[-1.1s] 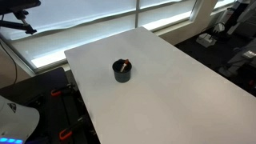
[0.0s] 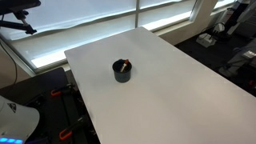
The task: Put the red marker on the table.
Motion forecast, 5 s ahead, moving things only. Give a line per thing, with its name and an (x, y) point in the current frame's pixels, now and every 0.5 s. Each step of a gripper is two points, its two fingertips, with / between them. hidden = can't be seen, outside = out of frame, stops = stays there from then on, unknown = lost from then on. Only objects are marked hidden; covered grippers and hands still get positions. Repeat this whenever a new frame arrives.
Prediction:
gripper: outside outside (130, 15)/(115, 11) (131, 24)/(115, 20) (132, 24)/(116, 21) (135, 32)/(120, 30) (136, 44)/(122, 41) (135, 53)/(123, 49) (134, 57)/(122, 53) (132, 59)/(121, 55) (130, 62)/(120, 58)

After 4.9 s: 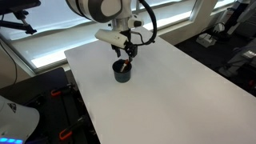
red marker: (124, 68) (124, 68) (124, 68) (124, 69) (124, 69) (124, 69) (126, 62) (133, 56) (145, 54) (150, 62) (149, 70)
gripper: (131, 61)/(120, 57) (129, 64)/(119, 60) (128, 64)/(120, 61) (129, 65)/(121, 62) (129, 66)/(123, 63) (128, 65)/(125, 64) (127, 59)/(124, 57) (139, 43)/(136, 41) (151, 46)/(149, 44) (157, 60)/(156, 57) (154, 71)/(155, 68)

